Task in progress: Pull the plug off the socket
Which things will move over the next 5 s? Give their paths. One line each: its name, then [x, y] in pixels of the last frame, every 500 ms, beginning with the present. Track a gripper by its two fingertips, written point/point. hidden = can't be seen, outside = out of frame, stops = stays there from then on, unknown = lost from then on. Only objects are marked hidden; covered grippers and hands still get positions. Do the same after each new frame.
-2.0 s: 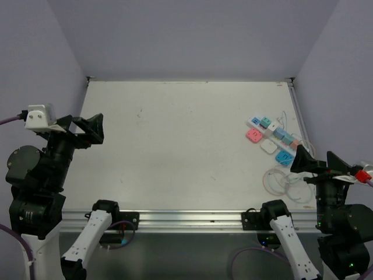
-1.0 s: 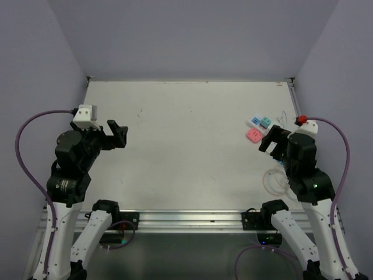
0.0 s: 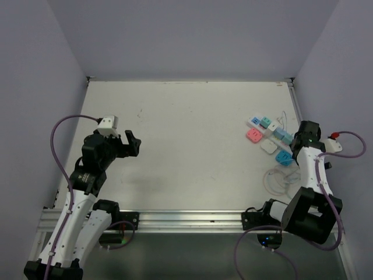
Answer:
white power strip: [275, 137] [275, 137] [274, 136] [270, 132] [261, 128] [251, 136] [249, 136] [249, 136] [249, 136] stops
blue square adapter: [284, 158] [284, 158] [283, 155] [274, 153] hidden [231, 141] [230, 144] stops
white square adapter: [269, 146] [269, 146] [268, 145] [261, 137] [247, 125] [238, 128] hidden [237, 130] [237, 130] [237, 130] [233, 130]
pink square adapter: [254, 135] [254, 135] [253, 135] [252, 124] [250, 111] [246, 116] [244, 116] [243, 117] [243, 117] [243, 117] [238, 116]
orange charger plug: hidden [295, 145] [294, 142] hidden [262, 137] [245, 145] hidden hidden hidden hidden hidden
teal charger plug: [288, 139] [288, 139] [287, 137] [279, 133] [263, 129] [249, 136] hidden hidden hidden hidden hidden
light blue charger plug: [280, 134] [280, 134] [279, 131] [275, 127] [264, 121] [253, 129] hidden hidden hidden hidden hidden
white cube adapter: [272, 128] [272, 128] [270, 127] [269, 120] [263, 113] [256, 121] hidden [254, 120] [254, 120] [254, 121] [249, 120]
robot's right gripper: [299, 154]/[309, 173] [292, 161]/[298, 178] [286, 161]/[287, 165] [268, 163]/[268, 164] [233, 161]/[234, 162] [207, 170]/[221, 171] [215, 144]/[236, 149] [240, 142]/[260, 151] [236, 151]/[254, 159] [234, 153]/[252, 160] [234, 155]/[249, 159]

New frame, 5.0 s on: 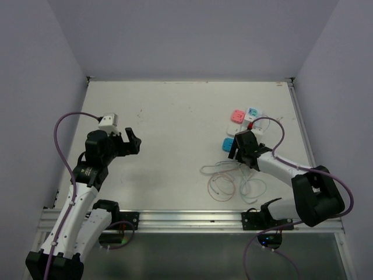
white power strip: [246, 135] [212, 138] [202, 137] [202, 136] [202, 136] [202, 137] [211, 137] [213, 137] [213, 139] [210, 141] [207, 143]
blue square adapter: [228, 145] [201, 154] [191, 153] [190, 153] [190, 152] [186, 152] [165, 144] [151, 129] [144, 117] stops
white square adapter: [233, 129] [198, 137] [187, 136] [186, 135] [186, 135] [187, 136] [196, 135] [199, 136] [198, 138] [196, 141] [193, 144]
pink square adapter: [238, 116] [196, 122] [185, 121] [184, 120] [184, 120] [184, 121] [195, 120] [198, 120] [196, 122] [193, 125] [189, 127]
teal charger plug: hidden [217, 139] [207, 138] [206, 138] [206, 138] [206, 139] [214, 137] [216, 138] [216, 139] [214, 142] [212, 144]
light blue charger plug: hidden [215, 131] [205, 131] [204, 131] [204, 131] [204, 132] [213, 130] [215, 130] [215, 132] [212, 134] [210, 136]
white cube adapter: [249, 120] [212, 124] [201, 123] [200, 123] [200, 123] [201, 124] [210, 123] [213, 123] [212, 124] [208, 126] [205, 128]
robot's left gripper: [121, 141]/[140, 140] [143, 152]/[158, 148] [168, 158]/[180, 151] [182, 157]/[189, 152] [189, 152]/[191, 151] [186, 155]/[188, 153] [170, 152]/[171, 150] [146, 124]/[147, 122] [136, 119]/[142, 108] [133, 135]/[142, 123] [166, 148]/[177, 140]
robot's right gripper: [233, 155]/[249, 159] [210, 162]/[225, 161] [198, 162]/[213, 161] [198, 161]/[212, 161] [198, 161]/[212, 161] [198, 162]/[212, 162] [206, 159]/[222, 160] [208, 161]/[223, 161] [209, 162]/[225, 161] [209, 165]/[225, 163] [206, 169]/[221, 166]

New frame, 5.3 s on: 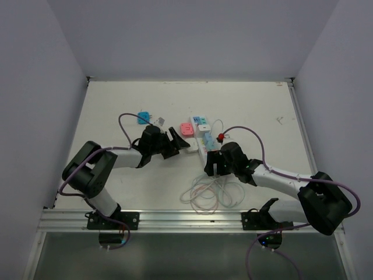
white power strip: [206, 144] [205, 144] [203, 145] [209, 142] [214, 139] [214, 140] [214, 141] [207, 144] [205, 145] stops
white square adapter: [191, 145] [190, 145] [189, 145] [177, 148] [160, 143] [144, 131] [140, 132] hidden hidden hidden hidden
pink square adapter: [186, 129] [185, 129] [183, 130] [191, 126] [198, 123] [198, 123] [197, 124] [187, 130] [185, 131] [183, 132] [176, 133]
teal charger plug: [210, 145] [209, 145] [208, 145] [213, 143] [217, 141] [217, 141] [217, 141] [212, 145] [210, 146] stops
light blue charger plug: [208, 138] [207, 137] [205, 138] [212, 135] [217, 133] [217, 133] [217, 134] [209, 137] [207, 138] stops
white cube adapter: [203, 129] [202, 129] [201, 130] [208, 127] [214, 125] [214, 125] [213, 125] [205, 130] [202, 131] stops
robot's left gripper: [179, 151]/[189, 145] [189, 149]/[192, 146] [190, 148]/[191, 146] [182, 152]/[184, 151] [157, 143]/[157, 141] [142, 134]/[146, 125] [130, 141]/[139, 128] [139, 141]/[152, 130] [171, 138]/[182, 130] [180, 135]/[184, 132] [181, 135]/[183, 133]

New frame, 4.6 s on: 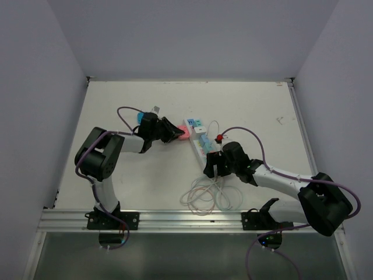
white power strip: [202, 146] [204, 145] [206, 144] [207, 143] [207, 143] [207, 143] [205, 145] [195, 148] [185, 150] stops
pink square adapter: [182, 132] [174, 134] [163, 137] [150, 136] [129, 125] stops
orange charger plug: [211, 154] [212, 153] [213, 152] [214, 152] [214, 152] [214, 152] [212, 153] [204, 155] [196, 158] stops
teal charger plug: [207, 148] [209, 146] [211, 145] [212, 144] [212, 144] [212, 144] [210, 146] [201, 149] [192, 151] stops
light blue charger plug: [204, 140] [206, 139] [208, 137] [210, 136] [210, 136] [210, 137] [207, 138] [197, 141] [188, 144] stops
white cube adapter: [199, 132] [202, 131] [205, 129] [206, 128] [206, 128] [206, 129] [202, 130] [192, 133] [182, 136] stops
robot's left gripper: [182, 134]/[184, 132] [179, 136]/[181, 134] [173, 144]/[174, 142] [149, 138]/[150, 136] [128, 126]/[129, 123] [126, 129]/[129, 117] [120, 136]/[127, 122] [143, 150]/[154, 141] [170, 161]/[180, 153] [180, 162]/[187, 157] [183, 160]/[186, 157]
robot's right gripper: [205, 171]/[219, 168] [204, 172]/[218, 168] [206, 168]/[221, 166] [207, 168]/[222, 166] [207, 168]/[222, 167] [207, 169]/[222, 167] [206, 170]/[221, 167] [198, 176]/[211, 169] [193, 176]/[205, 171] [189, 176]/[202, 171] [189, 176]/[203, 171]

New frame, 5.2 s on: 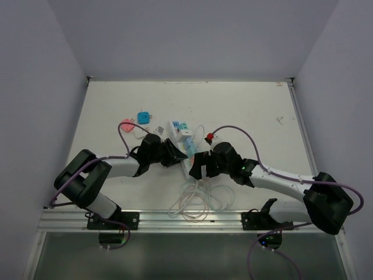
orange charger plug: [194, 159] [193, 161] [192, 163] [192, 165] [196, 164] [201, 164] [202, 167] stops
robot's left gripper: [182, 159]/[186, 157] [181, 160]/[185, 158] [180, 161]/[184, 159] [178, 161]/[183, 159] [175, 159]/[179, 157] [174, 158]/[179, 156] [174, 158]/[179, 156] [174, 158]/[179, 156] [174, 158]/[179, 156] [174, 158]/[179, 156] [175, 161]/[179, 159]
robot's right gripper: [190, 173]/[205, 168] [193, 169]/[205, 168] [188, 165]/[197, 165] [190, 166]/[194, 166] [195, 161]/[199, 162] [198, 163]/[204, 164] [211, 162]/[222, 164] [208, 156]/[223, 156] [187, 151]/[198, 151] [184, 156]/[187, 156] [187, 158]/[191, 159]

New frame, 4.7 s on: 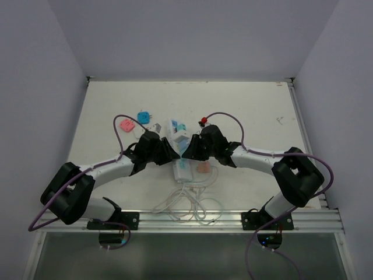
white power strip: [180, 150] [179, 151] [179, 151] [178, 151] [179, 151] [182, 150] [183, 149] [183, 151] [183, 153] [175, 151] [169, 150]
teal charger plug: [185, 154] [191, 151] [206, 152] [216, 156] stops
light blue charger plug: [183, 145] [182, 146] [182, 146] [182, 146] [183, 146] [185, 146] [187, 145] [190, 147] [192, 149] [209, 142] [220, 141]
white cube adapter: [181, 136] [180, 137] [180, 137] [180, 137] [181, 137] [184, 136] [185, 135] [186, 137] [186, 138] [174, 138] [163, 137]
robot's left gripper: [173, 158]/[178, 156] [175, 161]/[179, 160] [172, 160]/[177, 157] [172, 159]/[177, 157] [173, 159]/[177, 157] [175, 157]/[180, 156] [176, 157]/[181, 156] [176, 158]/[181, 156] [175, 161]/[180, 159] [162, 160]/[165, 158] [161, 162]/[165, 160]
robot's right gripper: [184, 156]/[188, 156] [190, 157]/[193, 158] [204, 152]/[209, 153] [214, 154]/[224, 157] [213, 144]/[228, 149] [188, 143]/[201, 146] [184, 145]/[189, 146] [186, 146]/[190, 147] [190, 149]/[193, 150] [207, 133]/[211, 135] [219, 138]/[228, 143]

